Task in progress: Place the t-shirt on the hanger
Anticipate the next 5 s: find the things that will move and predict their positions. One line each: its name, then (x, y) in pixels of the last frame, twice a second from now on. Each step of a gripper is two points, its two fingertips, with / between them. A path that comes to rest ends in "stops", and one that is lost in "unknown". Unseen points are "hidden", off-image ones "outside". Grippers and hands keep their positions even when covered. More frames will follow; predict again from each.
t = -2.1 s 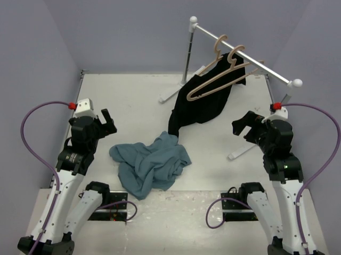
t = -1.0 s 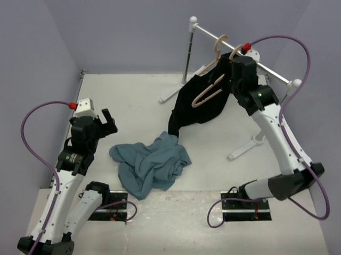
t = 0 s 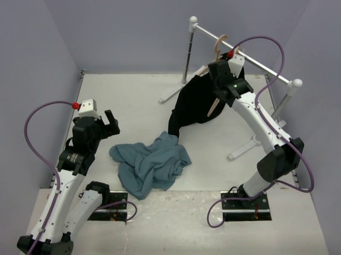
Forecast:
blue t-shirt: (151, 164) (151, 164) (151, 164) (151, 164) (151, 164) (151, 164) (151, 164) (151, 162) (151, 160) (150, 158) (150, 156)
beige plastic hanger: (228, 81) (230, 81) (236, 85) (238, 103) (233, 122) (229, 131) (228, 132) (227, 133) stops
robot's left gripper: (96, 125)/(116, 121) (98, 125)/(118, 121) (99, 125)/(119, 121) (105, 126)/(124, 123) (146, 154)/(164, 160) (165, 165)/(173, 169) (168, 162)/(169, 162) (162, 148)/(162, 148) (150, 117)/(150, 117) (150, 145)/(150, 145) (159, 125)/(166, 129)
robot's right gripper: (223, 88)/(224, 88) (224, 87)/(225, 87) (229, 88)/(230, 89) (238, 117)/(239, 117) (233, 138)/(233, 138) (232, 140)/(233, 140) (230, 140)/(231, 140) (227, 142)/(228, 142) (219, 155)/(219, 154) (228, 150)/(228, 149) (230, 145)/(231, 144)

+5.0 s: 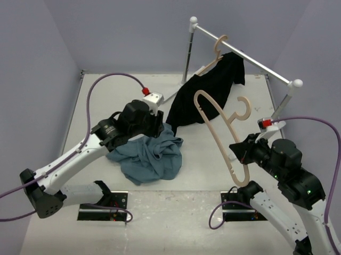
blue t-shirt: (150, 156) (150, 156) (150, 156) (151, 156) (151, 156) (149, 151) (147, 146) (146, 145) (146, 145) (146, 140) (139, 138)
beige plastic hanger: (225, 135) (231, 133) (236, 131) (233, 133) (229, 135) (213, 130) (197, 124) (186, 128) (175, 131) (163, 119) (140, 112)
robot's left gripper: (156, 125)/(164, 129) (171, 138)/(176, 144) (172, 135)/(178, 140) (175, 135)/(177, 136) (171, 124)/(171, 124) (144, 80)/(144, 80) (145, 96)/(145, 96) (148, 98)/(148, 98) (142, 97)/(142, 97) (125, 91)/(125, 91) (110, 93)/(110, 93)
robot's right gripper: (230, 145)/(231, 145) (239, 143)/(240, 143) (239, 143)/(240, 143) (237, 145)/(237, 144) (233, 147)/(234, 147) (221, 143)/(222, 143) (206, 133)/(206, 133) (194, 138)/(195, 138) (184, 140)/(184, 140) (177, 127)/(178, 127) (136, 116)/(137, 116)

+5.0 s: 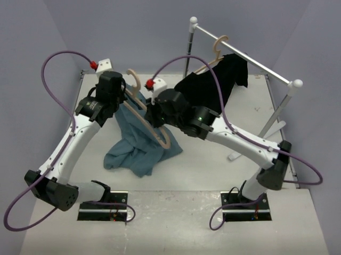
blue t-shirt: (140, 138) (128, 136) (131, 135) (132, 135) (132, 135) (131, 135) (140, 136) (141, 137) (141, 138) (140, 138) (139, 137)
beige plastic hanger: (140, 110) (136, 126) (170, 117) (171, 135) (166, 137) (166, 137) (196, 126) (200, 138) (189, 141) (175, 133) (161, 130)
robot's left gripper: (117, 93)/(117, 93) (98, 94)/(98, 94) (85, 141)/(89, 135) (91, 144)/(95, 137) (94, 140)/(94, 140) (94, 125)/(94, 125) (150, 96)/(150, 96) (148, 99)/(148, 99) (148, 105)/(148, 105) (150, 106)/(150, 106) (130, 100)/(130, 100)
robot's right gripper: (145, 117)/(146, 116) (142, 134)/(143, 134) (177, 125)/(178, 124) (179, 141)/(179, 141) (174, 145)/(175, 144) (175, 146)/(176, 145) (197, 137)/(198, 137) (210, 148)/(211, 148) (197, 151)/(197, 150) (187, 136)/(187, 136) (169, 149)/(169, 149)

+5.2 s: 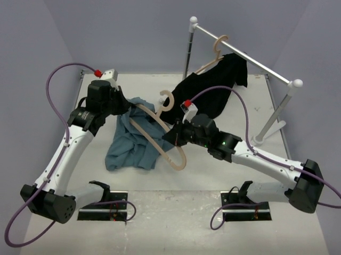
blue t-shirt: (138, 137) (141, 127) (139, 124) (139, 121) (140, 120) (146, 123) (153, 129) (150, 138) stops
beige plastic hanger: (157, 130) (165, 117) (150, 103) (149, 99) (158, 97) (169, 101) (184, 114) (181, 123) (181, 123) (180, 118) (174, 113)
robot's left gripper: (130, 104)/(130, 104) (125, 103)/(125, 103) (144, 107)/(144, 107) (124, 84)/(124, 84) (152, 98)/(152, 98) (142, 83)/(159, 92) (147, 69)/(159, 91) (166, 95)/(166, 114) (174, 111)/(173, 121) (173, 114)/(173, 114) (160, 111)/(160, 111)
robot's right gripper: (164, 137)/(164, 137) (172, 123)/(173, 123) (151, 106)/(152, 106) (154, 109)/(155, 108) (164, 106)/(165, 106) (181, 108)/(181, 107) (198, 124)/(198, 123) (197, 129)/(197, 128) (198, 128)/(198, 127) (197, 131)/(201, 112) (212, 116)/(224, 117)

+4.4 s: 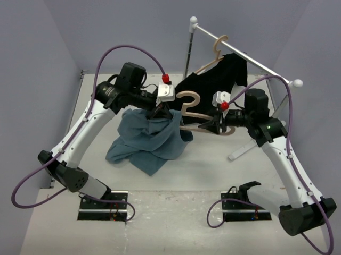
blue t-shirt: (151, 139) (150, 138) (148, 138) (163, 132) (183, 132) (182, 137) (191, 142) (191, 140) (189, 138) (191, 136) (195, 136)
beige plastic hanger: (181, 119) (175, 114) (170, 109) (169, 108) (170, 111) (178, 115) (183, 125) (181, 126) (180, 120) (181, 118) (183, 122)
robot's left gripper: (174, 116)/(173, 116) (160, 111)/(160, 111) (162, 110)/(162, 110) (160, 110)/(161, 111) (163, 115)/(163, 116) (175, 122)/(175, 122) (177, 130)/(177, 130) (174, 130)/(174, 130) (175, 126)/(175, 126) (175, 125)/(175, 126) (177, 129)/(177, 130)
robot's right gripper: (198, 127)/(200, 119) (216, 113)/(231, 112) (180, 128)/(187, 130) (217, 110)/(218, 110) (234, 93)/(235, 94) (212, 101)/(212, 101) (194, 111)/(200, 109) (213, 118)/(229, 115) (205, 141)/(211, 139) (240, 114)/(240, 114) (246, 98)/(255, 96)

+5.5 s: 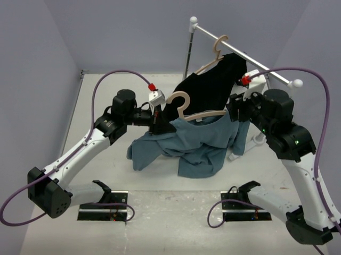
blue t-shirt: (192, 141) (192, 145) (196, 145) (200, 144) (207, 142) (200, 139) (188, 136) (183, 139) (181, 138) (189, 144) (192, 143)
beige plastic hanger: (183, 122) (186, 127) (193, 127) (199, 125) (204, 120) (204, 118) (201, 116) (194, 124) (193, 124) (196, 128) (199, 127)
robot's left gripper: (176, 129)/(176, 129) (177, 135)/(177, 135) (178, 129)/(178, 139) (139, 113)/(153, 125) (147, 119)/(151, 121) (127, 110)/(127, 110) (120, 112)/(120, 112) (109, 113)/(109, 113) (113, 109)/(122, 105) (126, 95)/(138, 102) (149, 112)/(149, 112)
robot's right gripper: (227, 105)/(240, 99) (191, 113)/(197, 103) (181, 112)/(181, 111) (199, 101)/(199, 100) (206, 96)/(206, 96) (210, 93)/(211, 93) (212, 96)/(213, 96) (211, 109)/(211, 109) (207, 110)/(207, 109) (210, 113)/(210, 112) (214, 117)/(214, 116)

